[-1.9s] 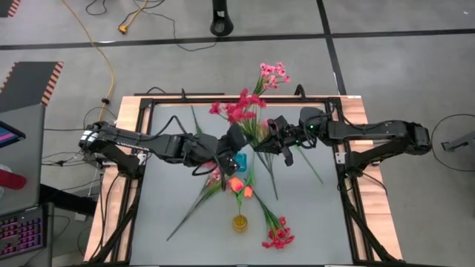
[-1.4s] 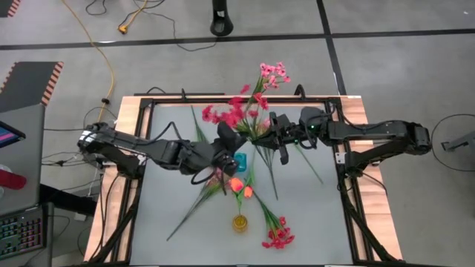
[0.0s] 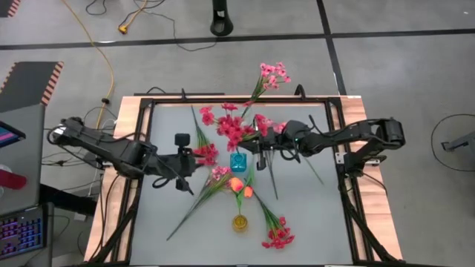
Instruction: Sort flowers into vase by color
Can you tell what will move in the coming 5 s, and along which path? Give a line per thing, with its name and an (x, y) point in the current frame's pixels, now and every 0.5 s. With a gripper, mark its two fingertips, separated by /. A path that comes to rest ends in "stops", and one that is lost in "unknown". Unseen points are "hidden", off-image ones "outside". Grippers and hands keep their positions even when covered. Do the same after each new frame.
red flower bouquet with spreading branches: (235, 131) (230, 136) (230, 138) (230, 140) (228, 147) (224, 160) (222, 156) stops
robot's left gripper: (204, 157)/(203, 163) (198, 157)/(198, 163) (198, 158)/(199, 163) (198, 157)/(198, 163) (198, 158)/(198, 163) (195, 138)/(197, 145) (190, 119)/(192, 129) (194, 129)/(191, 138) (201, 131)/(197, 139) (205, 132)/(201, 140) (204, 134)/(200, 140)
robot's right gripper: (234, 142)/(234, 141) (230, 146)/(230, 145) (230, 147)/(230, 145) (235, 150)/(235, 142) (248, 145)/(248, 135) (254, 139)/(255, 129) (254, 139)/(254, 129) (254, 139)/(254, 129) (254, 139)/(254, 129) (256, 143)/(256, 133) (257, 143)/(257, 134)

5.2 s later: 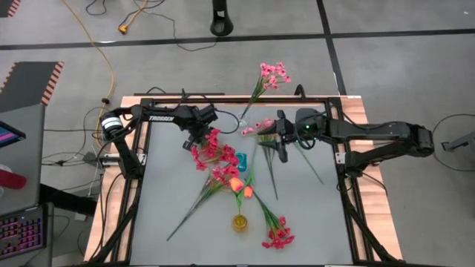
red flower bouquet: (203, 137) (204, 136) (208, 119) (222, 97) (228, 101) (234, 107) (240, 116) (242, 120) (240, 115) (239, 116) (239, 123)
robot's left gripper: (202, 136)/(200, 139) (201, 135)/(201, 136) (204, 124)/(204, 124) (220, 108)/(220, 108) (231, 110)/(231, 110) (233, 116)/(233, 116) (242, 125)/(242, 125) (242, 130)/(242, 130) (243, 124)/(243, 124) (242, 127)/(242, 127) (242, 128)/(242, 132)
robot's right gripper: (259, 143)/(259, 134) (271, 139)/(271, 129) stops

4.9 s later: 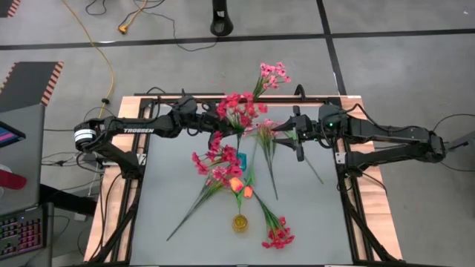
red flower bouquet: (240, 120) (234, 133) (220, 134) (226, 135) (231, 135) (236, 135) stops
pink flower bouquet: (266, 151) (266, 151) (266, 151) (266, 151) (266, 151) (266, 151) (266, 151) (263, 151) (260, 151) (256, 151) (254, 151)
robot's left gripper: (242, 129)/(242, 131) (236, 128)/(234, 137) (215, 127)/(214, 136) (210, 128)/(208, 137) (193, 126)/(193, 135) (197, 132)/(196, 141) (204, 136)/(203, 144) stops
robot's right gripper: (273, 140)/(272, 130) (273, 140)/(273, 130) (274, 142)/(273, 132) (274, 142)/(274, 133) (274, 136)/(276, 129) (268, 147)/(272, 144) (272, 156)/(277, 153) (265, 156)/(270, 153) (263, 157)/(268, 154) (256, 157)/(261, 155) (257, 158)/(259, 157)

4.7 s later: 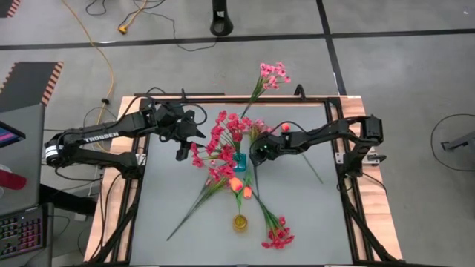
pink flower bouquet: (255, 151) (254, 151) (258, 151) (270, 140) (279, 121) (283, 102) (273, 100) (281, 102) (291, 105) (277, 102) (262, 98)
robot's right gripper: (255, 157)/(260, 155) (257, 157)/(258, 157) (260, 155)/(260, 155) (278, 141)/(278, 140) (288, 128)/(289, 128) (296, 111)/(296, 111) (282, 107)/(282, 107) (275, 109)/(275, 109) (285, 110)/(285, 109) (262, 104)/(263, 104) (251, 98)/(251, 98)

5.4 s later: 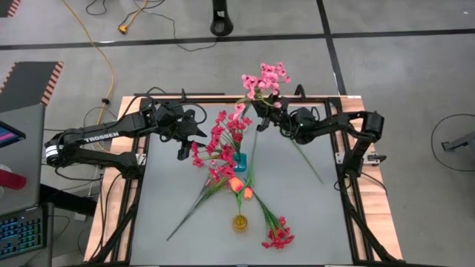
pink flower bouquet: (254, 97) (252, 97) (249, 99) (248, 101) (250, 109) (260, 110) stops
pink flower bouquet: (265, 88) (265, 88) (265, 88) (264, 86) (262, 85) (259, 82) (257, 82) stops
robot's left gripper: (206, 137)/(205, 145) (206, 137)/(205, 145) (206, 137)/(205, 145) (206, 137)/(205, 145) (206, 137)/(205, 145) (206, 138)/(205, 146) (205, 139)/(205, 147) (200, 147)/(199, 155) (201, 152)/(199, 160) (198, 164)/(198, 171) (198, 183)/(199, 190)
robot's right gripper: (250, 97)/(250, 96) (249, 96)/(249, 96) (247, 99)/(248, 98) (247, 101)/(248, 100) (241, 107)/(246, 102) (256, 116)/(262, 110) (274, 122)/(279, 116) (285, 126)/(290, 119) (301, 132)/(307, 125) stops

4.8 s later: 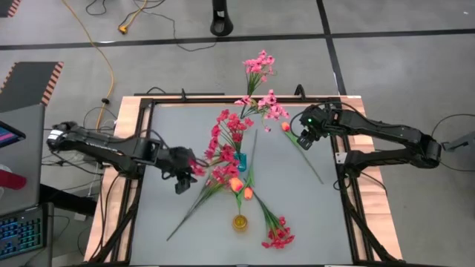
red flower bouquet with spreading branches: (220, 156) (223, 159) (226, 162) (225, 161) (224, 160) (224, 160) (225, 159) (223, 151) (206, 152) (205, 138) (205, 133)
pink flower bouquet: (203, 197) (203, 197) (203, 197) (202, 196) (200, 195) (198, 194) (197, 191) (190, 180) (181, 160) (185, 153) (191, 151)
robot's left gripper: (195, 174)/(196, 181) (199, 191)/(201, 199) (201, 194)/(204, 201) (199, 192)/(202, 199) (196, 193)/(199, 200) (195, 193)/(198, 198) (196, 194)/(196, 194) (191, 182)/(191, 182) (180, 158)/(180, 158) (185, 148)/(185, 148) (193, 154)/(193, 154)

